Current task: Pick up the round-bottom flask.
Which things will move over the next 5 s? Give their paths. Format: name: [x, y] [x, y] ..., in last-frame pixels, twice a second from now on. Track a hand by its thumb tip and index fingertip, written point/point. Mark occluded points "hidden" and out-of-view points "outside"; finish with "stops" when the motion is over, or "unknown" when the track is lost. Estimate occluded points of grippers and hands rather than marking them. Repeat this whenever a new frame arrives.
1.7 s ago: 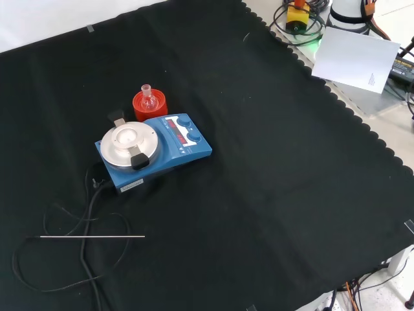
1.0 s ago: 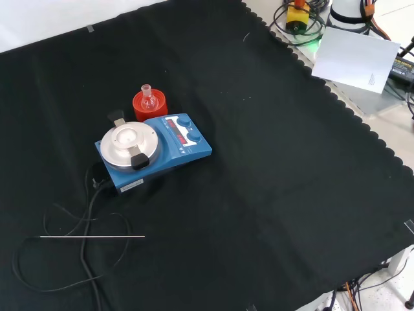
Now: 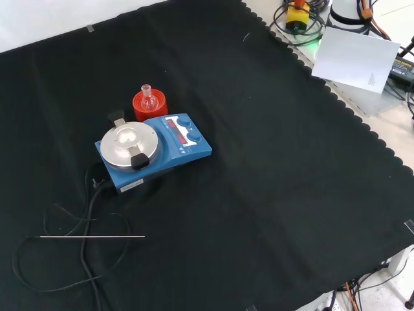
white robot hand: outside outside outside [117, 41]/[89, 32] [131, 45]/[102, 37] [155, 52]/[123, 45] [164, 60]/[129, 53] [170, 71]/[135, 66] [180, 83]/[145, 78] [174, 84]/[139, 79] [171, 86]/[137, 80]

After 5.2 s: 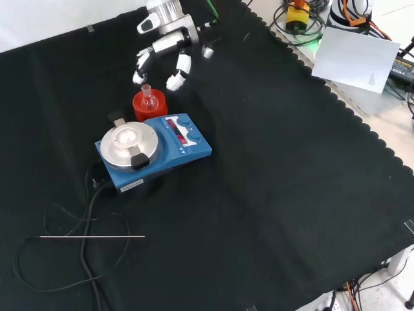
white robot hand: [171, 87]/[138, 81] [166, 89]/[135, 85] [161, 89]/[133, 85] [164, 91]/[138, 86] [168, 93]/[144, 88] [163, 92]/[142, 87] [166, 94]/[144, 88] [164, 94]/[140, 88] [164, 96]/[140, 89] [162, 97]/[138, 89] [159, 96]/[141, 88]

